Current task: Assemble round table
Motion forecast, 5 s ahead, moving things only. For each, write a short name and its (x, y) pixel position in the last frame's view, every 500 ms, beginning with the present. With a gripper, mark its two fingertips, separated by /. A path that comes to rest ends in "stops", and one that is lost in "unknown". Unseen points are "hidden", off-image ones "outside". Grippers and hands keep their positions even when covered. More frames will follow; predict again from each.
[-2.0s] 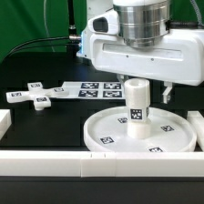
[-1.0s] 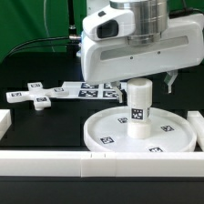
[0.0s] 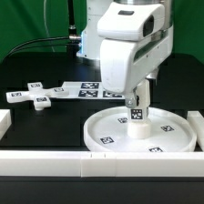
white cylindrical table leg: (138, 104) (138, 104) (138, 104) (137, 103) (137, 102) (137, 102) (139, 102) (140, 102) (141, 102) (142, 103) (140, 104)
gripper: (134, 105)/(149, 90) (138, 106)/(139, 89) (142, 106)/(136, 90) (140, 104)/(137, 93) (135, 102)/(141, 92) (132, 101)/(145, 93) (129, 100)/(150, 95) (129, 99)/(153, 97) (130, 97)/(152, 99) (134, 96)/(152, 101) (135, 97)/(144, 104)

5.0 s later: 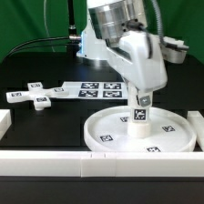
gripper: (135, 97)/(144, 104) (138, 96)/(143, 105) (135, 96)/(151, 106) (128, 97)/(160, 101) (126, 98)/(164, 96) (126, 101)/(163, 93) (125, 103)/(156, 92) (137, 106)/(153, 91) (139, 107)/(145, 92) (145, 109)/(138, 93) (147, 109)/(133, 94)

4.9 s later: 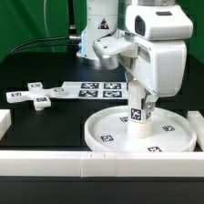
gripper: (147, 109)/(133, 94) (145, 105)/(137, 96) (143, 105)/(138, 96) (136, 104)/(144, 96) (133, 103)/(148, 97) (130, 100)/(152, 98) (129, 99)/(153, 99) (132, 97)/(152, 101) (137, 96)/(150, 103) (134, 94)/(157, 104) (130, 96)/(162, 102)

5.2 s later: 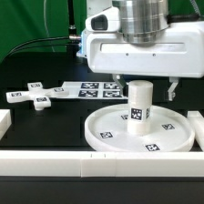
gripper: (130, 96)/(166, 99) (128, 100)/(165, 96) (131, 101)/(160, 92) (133, 104)/(152, 91) (142, 105)/(146, 91) (150, 106)/(142, 90) (150, 106)/(137, 91) (143, 104)/(136, 94) (139, 104)/(139, 94) (137, 103)/(145, 95) (133, 101)/(150, 96)

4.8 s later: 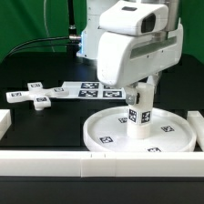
gripper: (135, 102)/(148, 96) (131, 100)/(153, 97) (130, 99)/(154, 99) (131, 97)/(152, 100) (133, 96)/(152, 101) (125, 99)/(161, 102) (125, 103)/(163, 98) (128, 105)/(160, 96) (136, 109)/(153, 96) (139, 109)/(146, 97) (139, 107)/(146, 98)

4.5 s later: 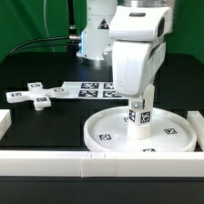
gripper: (139, 109)/(146, 97) (139, 107)/(146, 98) (137, 106)/(152, 99) (133, 105)/(154, 101) (131, 104)/(156, 101) (119, 90)/(154, 86) (105, 89)/(138, 84) (88, 85)/(119, 80) (74, 85)/(105, 79) (59, 87)/(86, 78) (51, 87)/(72, 77)

